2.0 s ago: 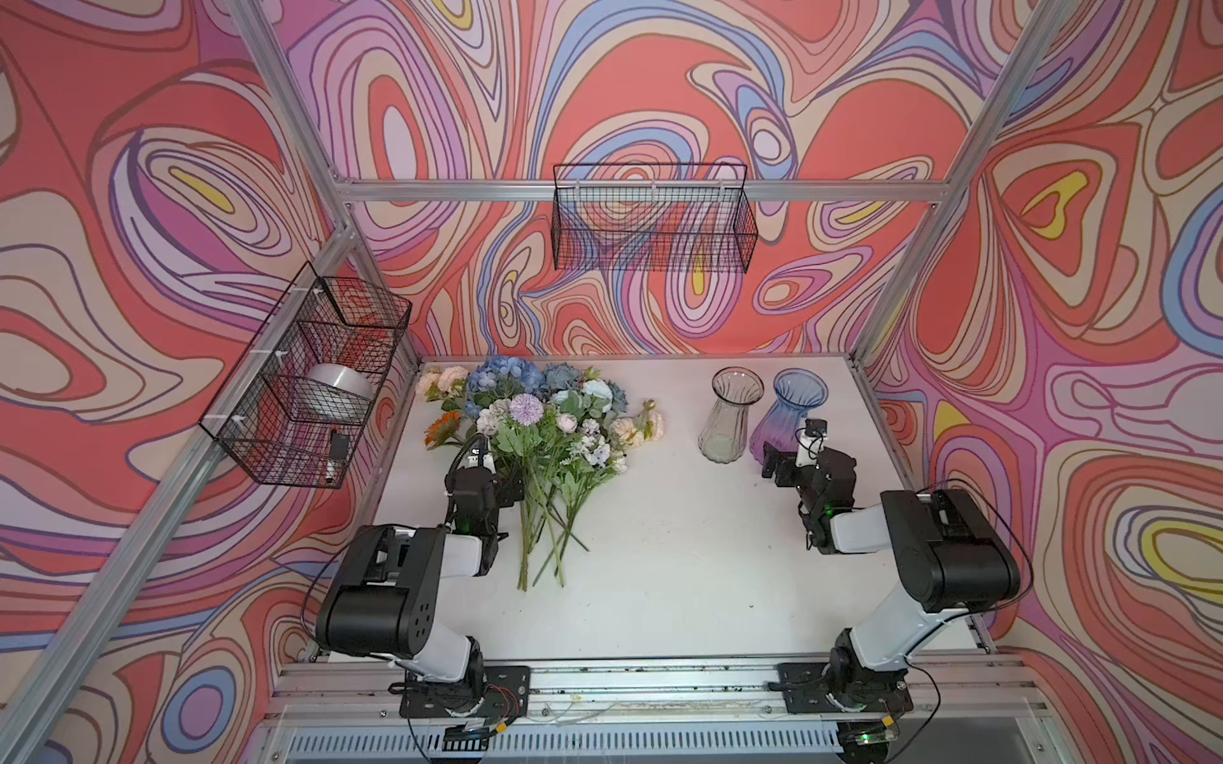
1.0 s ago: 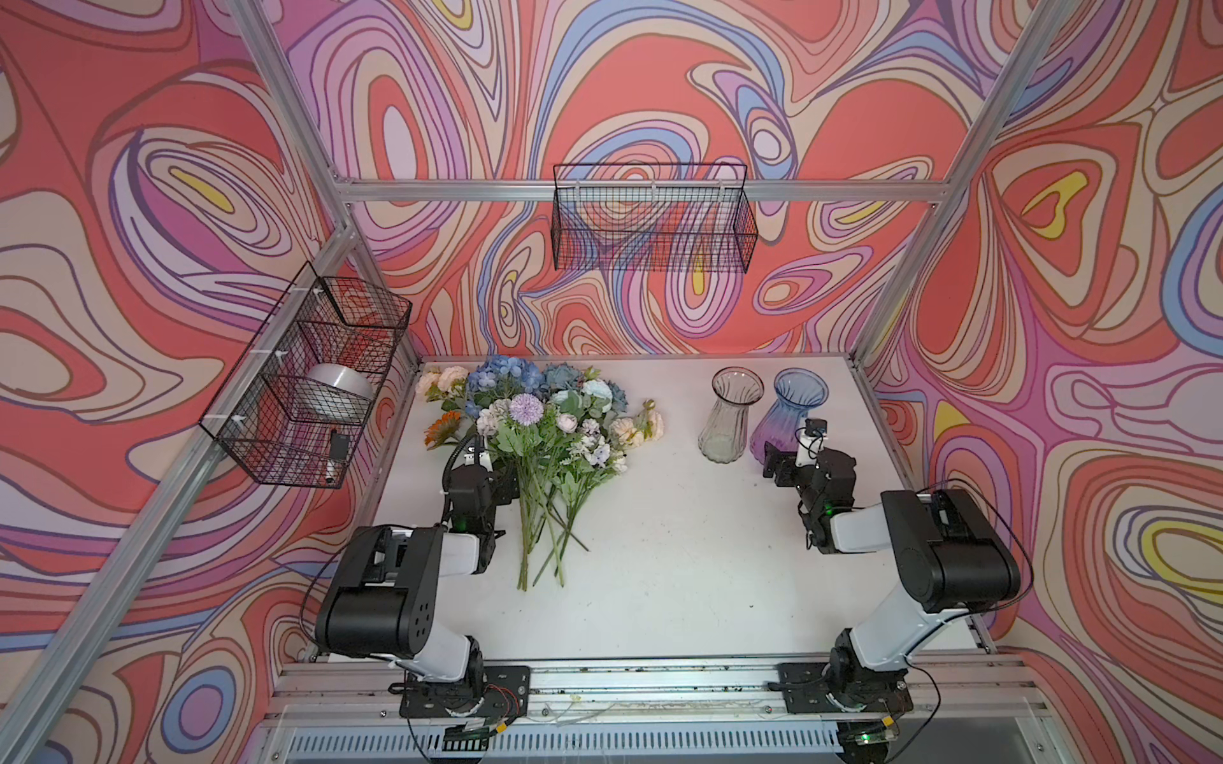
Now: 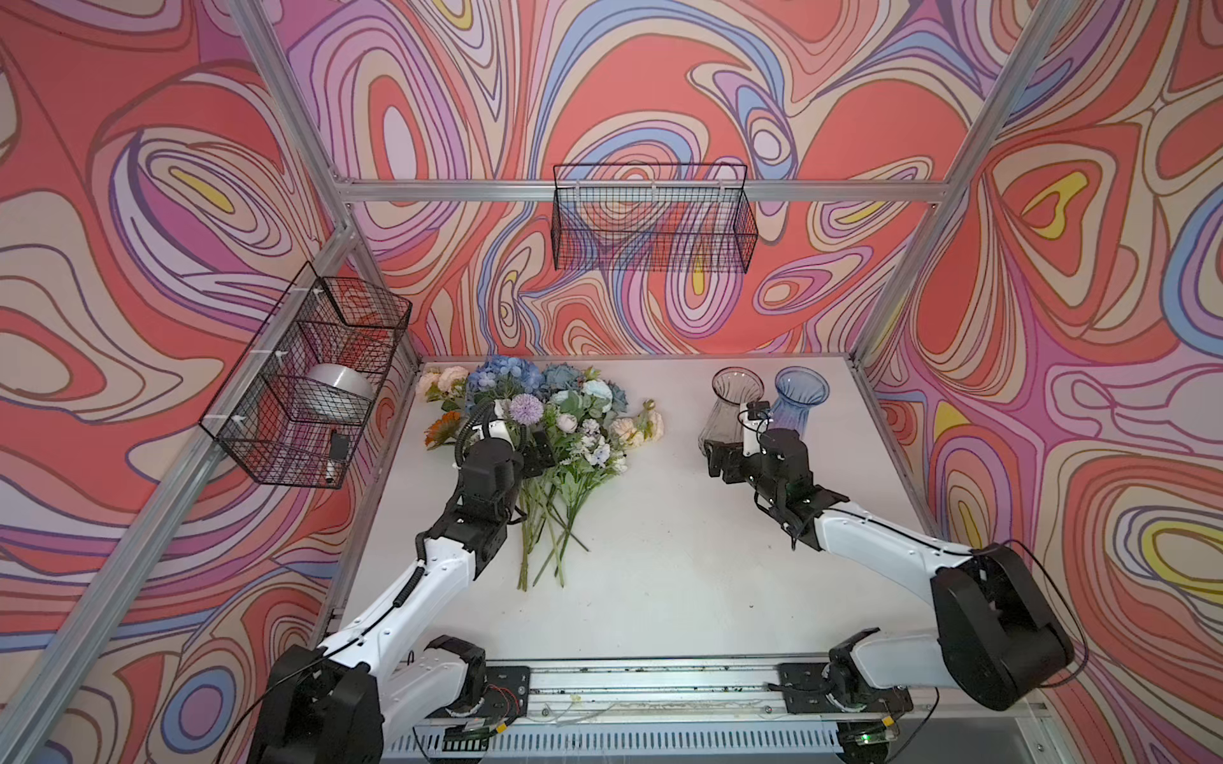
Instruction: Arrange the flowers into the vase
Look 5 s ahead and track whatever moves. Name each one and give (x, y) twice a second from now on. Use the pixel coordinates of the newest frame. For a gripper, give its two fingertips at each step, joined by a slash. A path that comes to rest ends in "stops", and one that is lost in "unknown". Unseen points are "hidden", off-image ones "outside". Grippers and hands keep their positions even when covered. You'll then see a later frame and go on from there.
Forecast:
clear ribbed glass vase: (728, 414) (726, 410) (725, 407) (726, 405) (704, 422) (675, 444) stops
light blue hydrangea stem: (508, 414) (508, 414) (508, 414) (508, 414) (508, 414) (508, 414) (508, 414) (508, 414) (503, 415) (491, 416) (510, 384)
pale pink and lilac bouquet: (524, 439) (524, 439) (524, 439) (524, 439) (524, 439) (524, 439) (524, 439) (524, 439) (520, 440) (512, 441) (547, 418)
robot's left gripper: (497, 436)/(545, 425) (512, 448)/(558, 438) (507, 463)/(553, 450) (488, 505)/(534, 487) (457, 523)/(503, 495) (475, 530)/(509, 511) (498, 529)/(520, 519) (507, 519)/(523, 513) (512, 515)/(523, 510) (517, 513)/(519, 512) (529, 482)/(532, 481)
robot's right gripper: (706, 441)/(745, 438) (707, 413)/(748, 415) (710, 397)/(751, 401) (714, 385)/(745, 388) (689, 406)/(721, 404) (654, 436)/(697, 427) (654, 464)/(697, 454) (663, 487)/(705, 476) (671, 493)/(714, 481) (677, 487)/(721, 476) (681, 481)/(727, 470)

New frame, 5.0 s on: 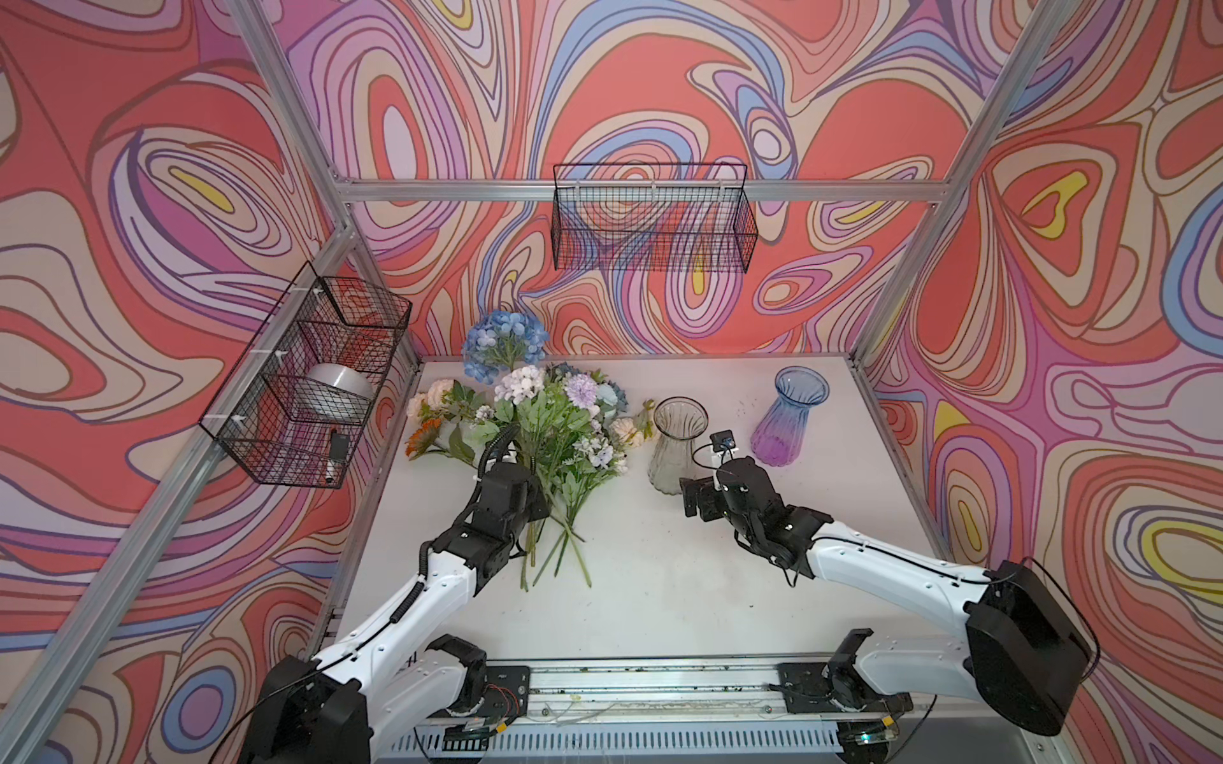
light blue hydrangea stem: (510, 384) (541, 342) (505, 323) (546, 288) (632, 248) (696, 225) (715, 233) (699, 235) (707, 222) (720, 204) (661, 311)
pale pink and lilac bouquet: (547, 418) (583, 414) (606, 458) (615, 476) stops
robot's left gripper: (529, 482)/(532, 481) (555, 447)/(558, 447) (542, 445)/(545, 444) (553, 426)/(557, 426) (657, 426)/(661, 429) (662, 415)/(666, 417) (665, 414)/(669, 417) (666, 416)/(670, 419) (573, 409)/(619, 420) (521, 452)/(560, 442) (518, 456)/(558, 444)
robot's right gripper: (681, 481)/(727, 470) (690, 467)/(739, 456) (693, 448)/(743, 436) (653, 398)/(693, 379) (637, 383)/(657, 367) (652, 400)/(673, 386) (651, 408)/(670, 388) (652, 389)/(654, 387) (664, 368)/(667, 366) (680, 343)/(684, 341) (665, 411)/(668, 410)

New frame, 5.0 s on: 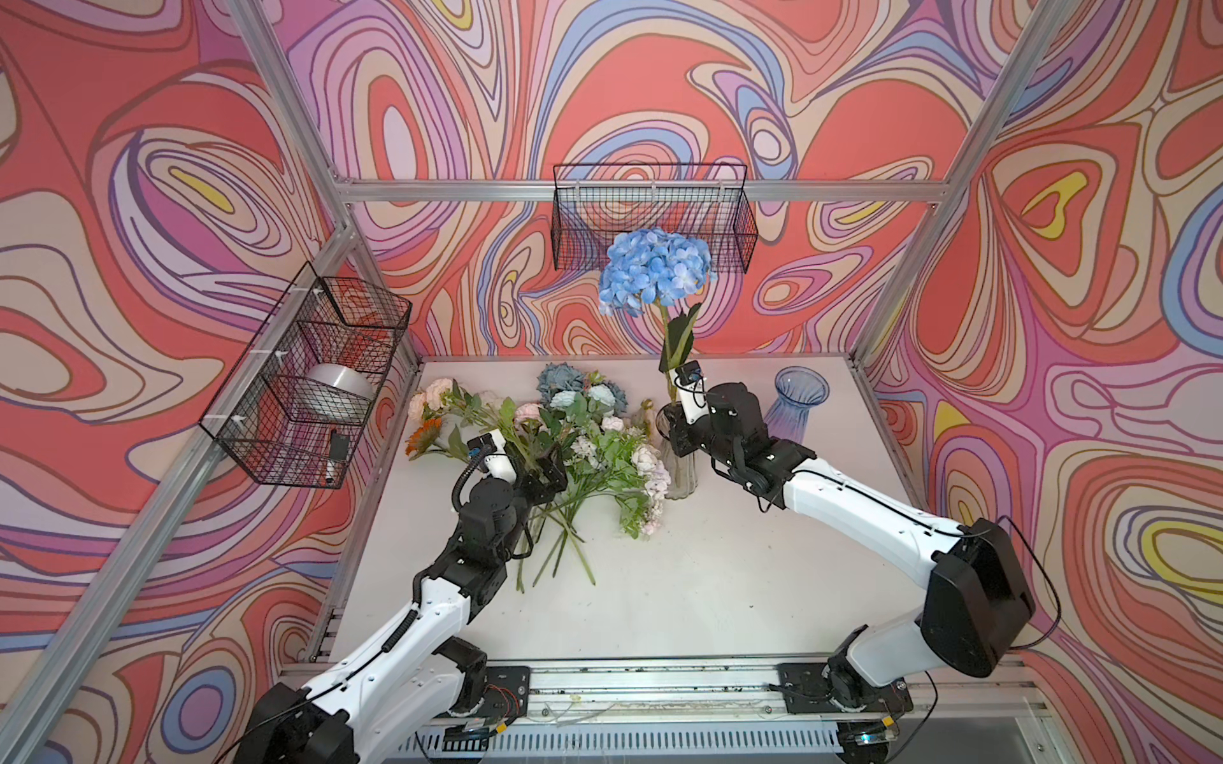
robot's left gripper: (518, 456)/(558, 444) (514, 470)/(553, 455) (519, 491)/(553, 477) (539, 506)/(563, 498) (574, 486)/(596, 492) (573, 491)/(593, 499) (579, 494)/(590, 499) (599, 499)/(601, 500) (605, 497)/(607, 497) (574, 510)/(601, 514) (572, 525)/(586, 529)
robot's right gripper: (665, 411)/(668, 409) (665, 419)/(679, 413) (672, 414)/(709, 400) (681, 409)/(728, 396) (681, 405)/(728, 393) (680, 406)/(727, 395) (682, 405)/(730, 393) (685, 402)/(734, 391) stops

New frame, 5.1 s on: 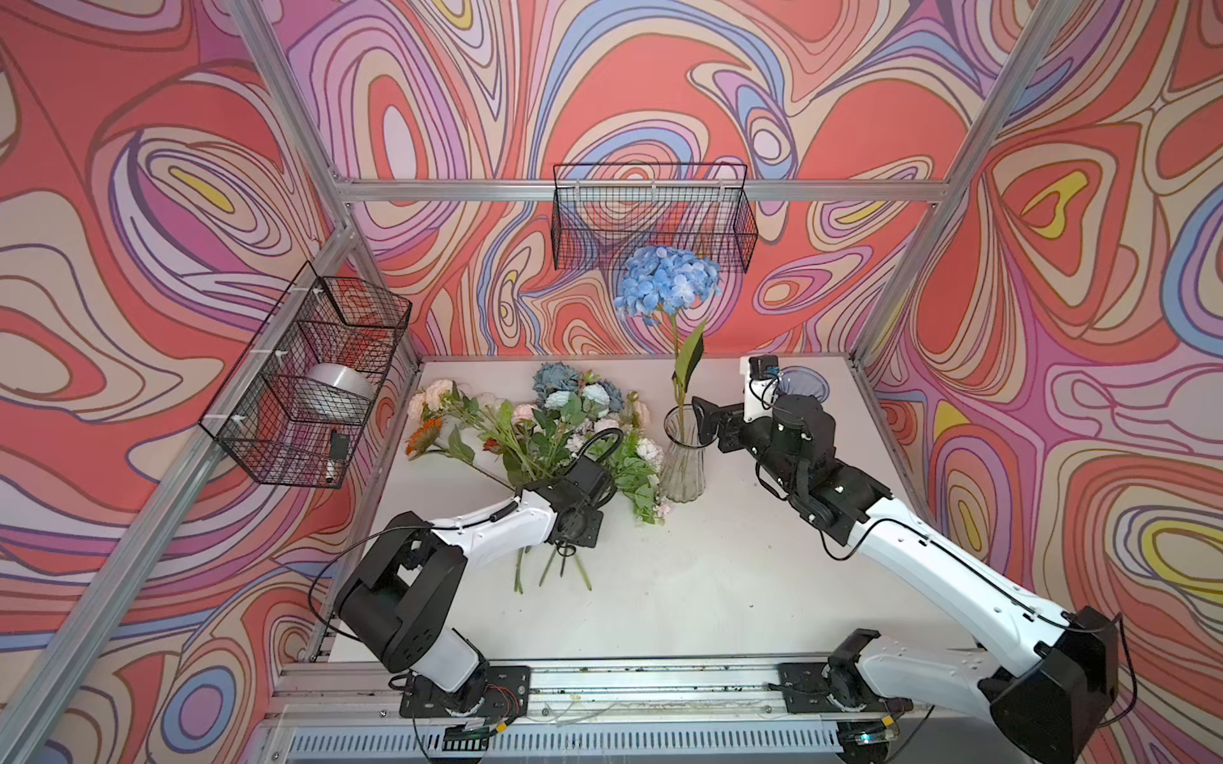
pale pink and lilac bouquet: (621, 472) (610, 456) (576, 406) (598, 373) (633, 346) (643, 340) (645, 342) (647, 348) (681, 351) (736, 351) (709, 359)
robot's left gripper: (574, 527)/(584, 529) (582, 525)/(585, 526) (586, 482)/(589, 482) (589, 419)/(592, 420) (643, 431)/(646, 433) (648, 430)/(650, 432) (650, 429)/(653, 431) (657, 436)/(659, 438) (607, 419)/(640, 437) (607, 423)/(641, 435) (608, 429)/(647, 439)
robot's right gripper: (694, 399)/(744, 389) (697, 398)/(748, 389) (698, 398)/(748, 389) (669, 403)/(704, 386) (635, 406)/(649, 389) (637, 412)/(648, 399) (636, 413)/(643, 400) (632, 408)/(633, 407) (663, 397)/(664, 396) (714, 388)/(717, 387) (688, 388)/(691, 386)

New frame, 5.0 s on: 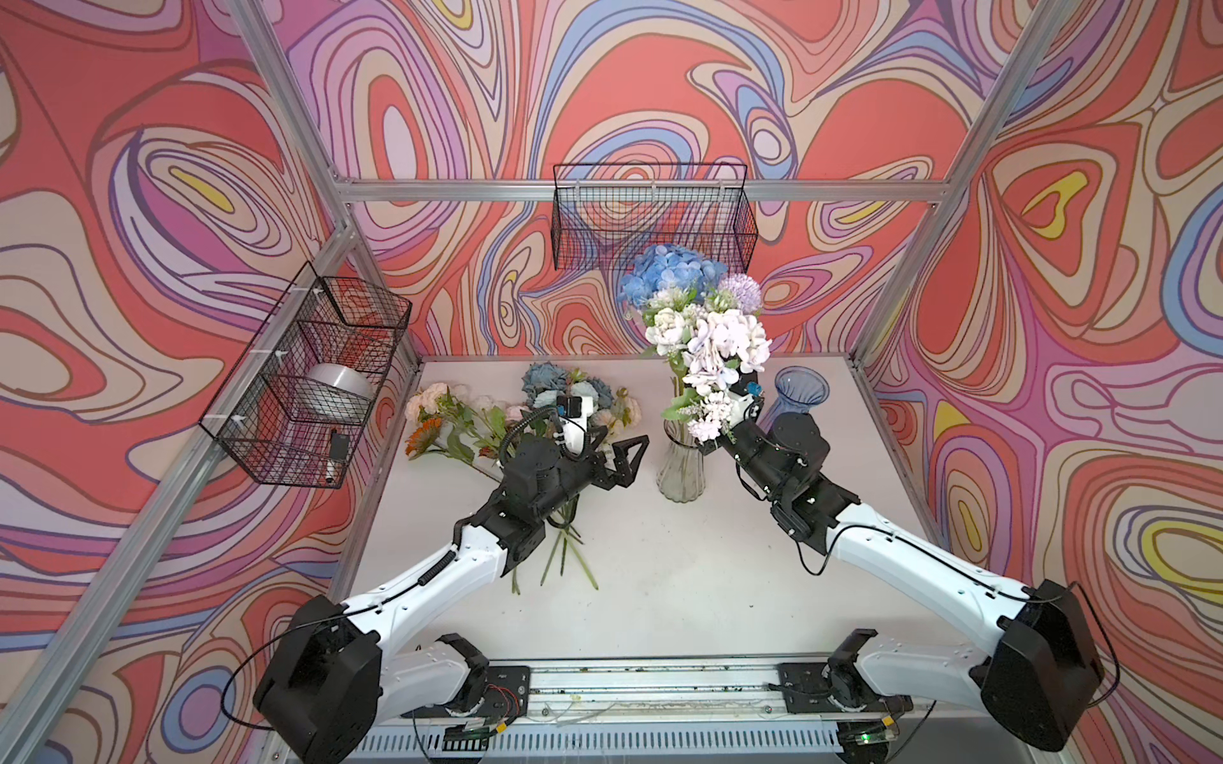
pale pink and lilac bouquet: (709, 359) (680, 384) (663, 403) (667, 408) (671, 413) stops
robot's left gripper: (608, 429)/(647, 439) (611, 432)/(649, 442) (605, 430)/(644, 439) (537, 445)/(580, 436) (518, 484)/(561, 466) (539, 504)/(562, 493) (535, 494)/(553, 484) (539, 483)/(539, 483) (524, 463)/(525, 462) (484, 454)/(498, 442) (486, 453)/(497, 441)
robot's right gripper: (688, 388)/(691, 386) (672, 415)/(674, 414) (669, 431)/(683, 423) (676, 450)/(703, 433) (701, 443)/(743, 422) (736, 418)/(792, 414) (738, 417)/(793, 415) (741, 413)/(797, 413) (734, 414)/(788, 412) stops

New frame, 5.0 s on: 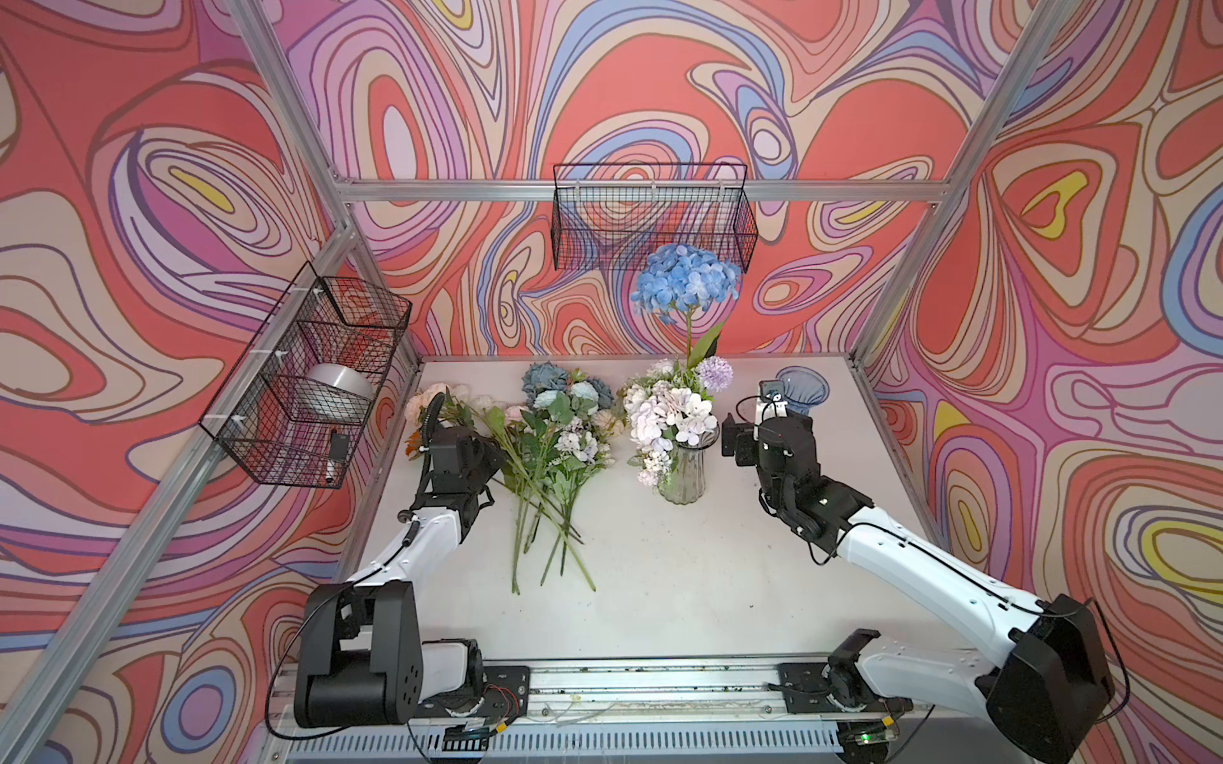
peach rose stem: (474, 447) (474, 447) (475, 446) (477, 442) (480, 426) (522, 388) (545, 379) (527, 369) (513, 327) (522, 350) (536, 389)
robot's left gripper: (486, 453)/(497, 441) (503, 462)/(510, 453) (504, 468)/(509, 461) (504, 468)/(505, 466) (505, 467)/(506, 466) (549, 438)/(551, 438) (553, 428)/(555, 428) (525, 434)/(528, 433) (523, 398)/(526, 398) (547, 436)/(549, 436) (550, 462)/(553, 462)
robot's right gripper: (730, 416)/(785, 412) (731, 414)/(786, 411) (731, 414)/(786, 411) (732, 415)/(786, 412) (730, 413)/(785, 410) (733, 408)/(789, 407) (734, 407)/(790, 406) (735, 406)/(791, 405) (732, 406)/(787, 404) (718, 384)/(748, 381) (600, 400)/(623, 395)

